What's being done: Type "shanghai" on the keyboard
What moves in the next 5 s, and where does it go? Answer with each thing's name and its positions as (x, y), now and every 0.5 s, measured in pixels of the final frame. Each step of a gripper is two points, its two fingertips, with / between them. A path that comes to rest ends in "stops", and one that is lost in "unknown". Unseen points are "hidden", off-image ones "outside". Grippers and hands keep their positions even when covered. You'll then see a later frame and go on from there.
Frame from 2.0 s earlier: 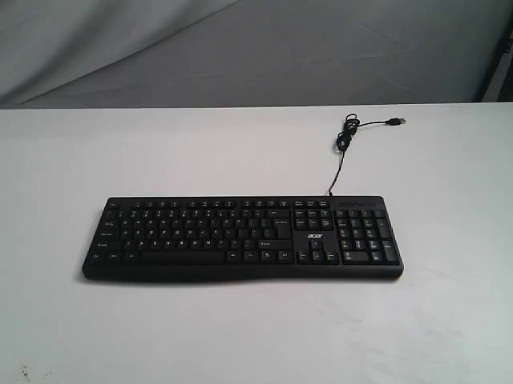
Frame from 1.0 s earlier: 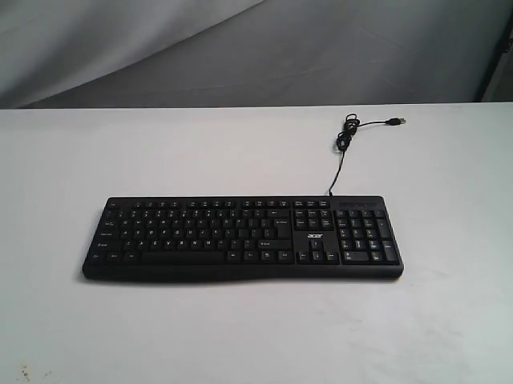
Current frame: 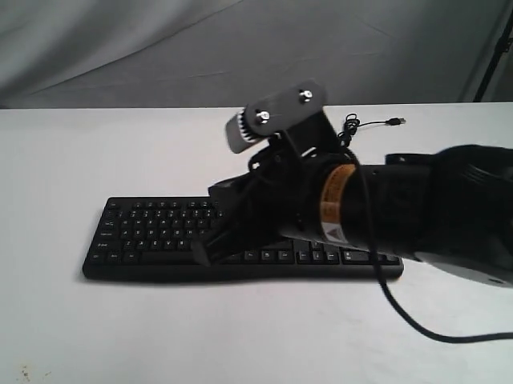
robot's right gripper: (213, 190)/(213, 190) (174, 175)/(174, 175) (143, 214)/(143, 214) (129, 207)/(129, 207) (127, 215)/(127, 215) (131, 225)/(131, 225) (130, 225)/(130, 225) (133, 230)/(133, 230) (169, 223)/(169, 223) (184, 218)/(184, 218) (185, 222)/(185, 222)

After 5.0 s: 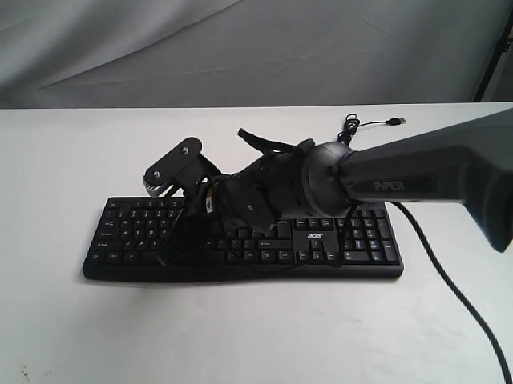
robot's right gripper: (185, 222)/(185, 222) (185, 228)/(185, 228) (145, 209)/(145, 209) (117, 224)/(117, 224) (114, 228)/(114, 228) (117, 232)/(117, 232) (118, 234)/(118, 234) (118, 234)/(118, 234) (117, 207)/(117, 207) (190, 223)/(190, 223) (191, 234)/(191, 234)

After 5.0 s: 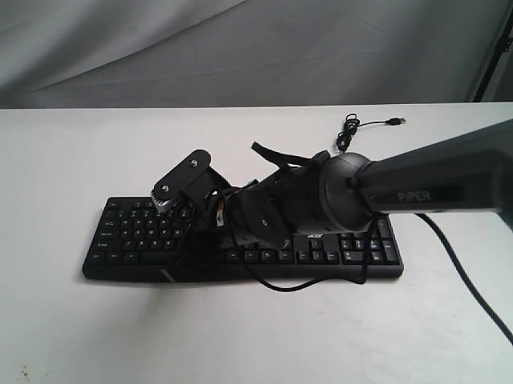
robot's right gripper: (191, 234)/(191, 234) (192, 238)/(192, 238) (192, 236)/(192, 236) (181, 219)/(181, 219) (170, 229)/(170, 229) (171, 232)/(171, 232) (174, 222)/(174, 222) (189, 226)/(189, 226) (188, 228)/(188, 228) (133, 210)/(133, 210) (114, 227)/(114, 227)

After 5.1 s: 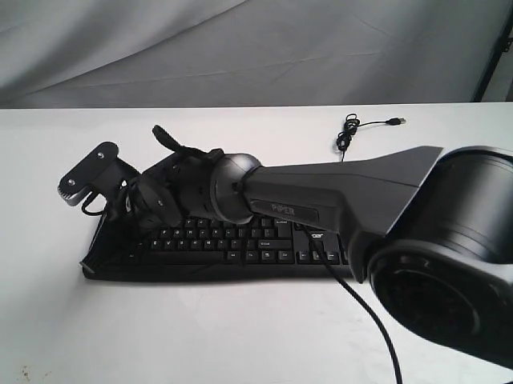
robot's right gripper: (114, 227)/(114, 227) (116, 231)/(116, 231) (185, 205)/(185, 205) (217, 216)/(217, 216) (205, 219)/(205, 219) (211, 218)/(211, 218) (208, 198)/(208, 198) (315, 294)/(315, 294) (334, 252)/(334, 252) (499, 198)/(499, 198) outside

